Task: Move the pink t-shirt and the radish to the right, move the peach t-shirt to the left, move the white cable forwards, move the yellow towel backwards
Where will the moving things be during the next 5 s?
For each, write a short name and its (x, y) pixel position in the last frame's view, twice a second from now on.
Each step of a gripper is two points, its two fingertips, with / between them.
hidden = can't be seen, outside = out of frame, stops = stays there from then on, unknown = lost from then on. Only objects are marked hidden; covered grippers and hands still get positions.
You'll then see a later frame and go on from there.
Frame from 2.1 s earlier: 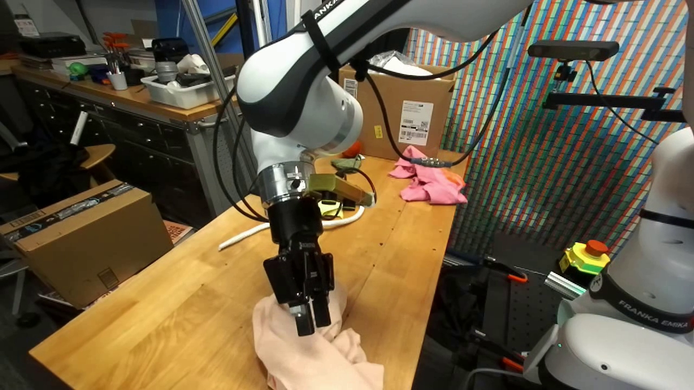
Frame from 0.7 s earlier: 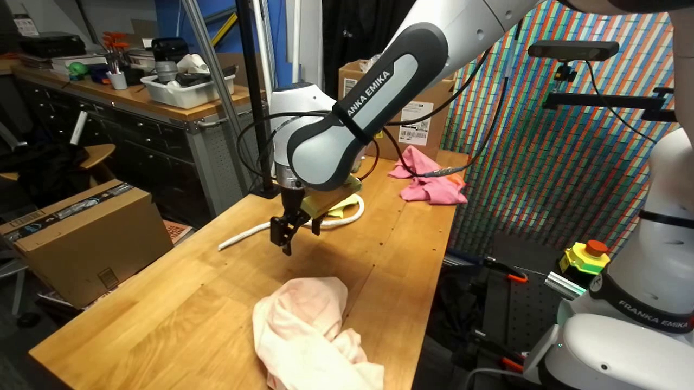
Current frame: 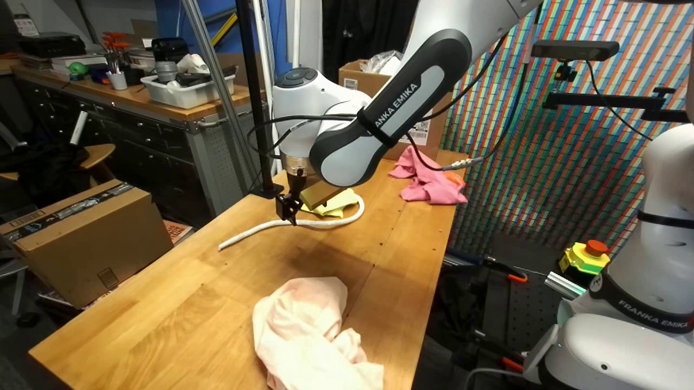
gripper: (322, 204)/(294, 222) (333, 202)/(305, 218) (345, 207)/(318, 224) (351, 201)/(330, 222) (353, 198)/(339, 220) (351, 203)/(346, 226) (348, 208)/(349, 230) (345, 213)/(347, 233) (343, 213)/(346, 232) (342, 214)/(345, 233) (343, 219)/(345, 234)

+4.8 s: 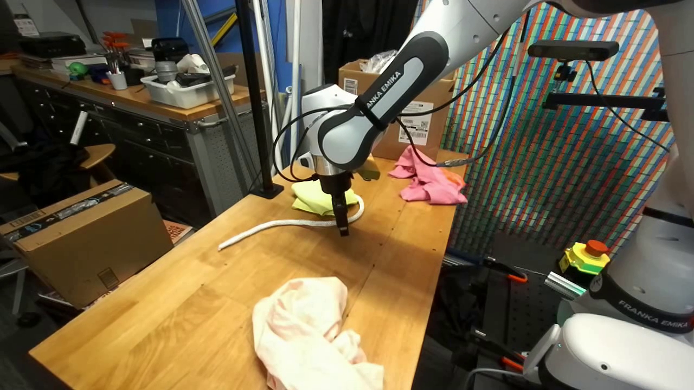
white cable: (303, 222) (304, 224) (306, 224) (308, 225) (311, 226) (313, 227) (316, 232) (322, 240) (328, 249) (332, 256) (336, 263)
gripper: (342, 215)/(345, 234) (344, 223)/(345, 232) (346, 228)/(347, 230) (351, 232)/(351, 234) (353, 233)/(353, 235) (354, 235)/(353, 237) (355, 242)/(354, 244) (363, 254)/(363, 256) (371, 265)/(370, 268) (373, 270)/(372, 273) (382, 274)/(381, 277)

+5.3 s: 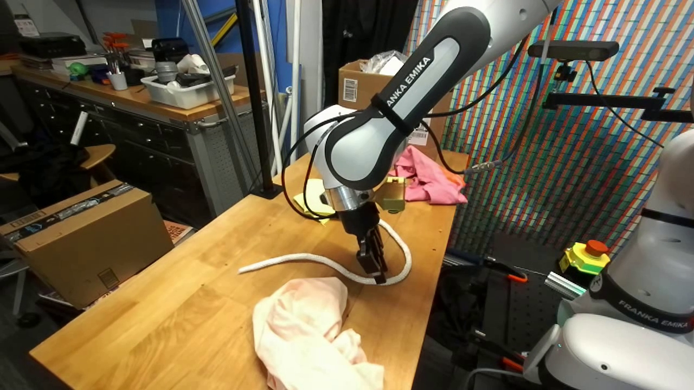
yellow towel: (324, 202) (324, 202) (324, 202) (324, 202) (324, 202) (324, 202) (324, 202) (323, 203) (321, 204) (309, 207) (299, 210)
gripper: (383, 270)/(382, 280) (369, 254)/(365, 276) (341, 222)/(331, 245) (334, 195)/(318, 217) (335, 188)/(316, 209) (341, 191)/(320, 208) (343, 195)/(320, 209) (334, 206)/(321, 213) (327, 210)/(324, 212) (315, 213)/(312, 215) (305, 213)/(301, 215)

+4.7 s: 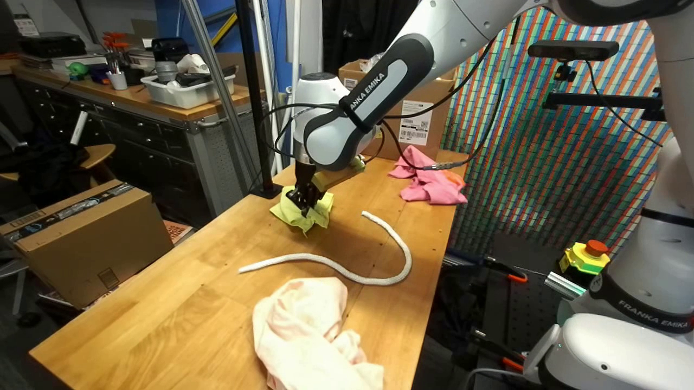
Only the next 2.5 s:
gripper: (310, 213)/(306, 215) (303, 213)/(299, 215) (308, 209)/(294, 218) (330, 203)/(306, 217) (373, 191)/(353, 207) (409, 171)/(396, 187)

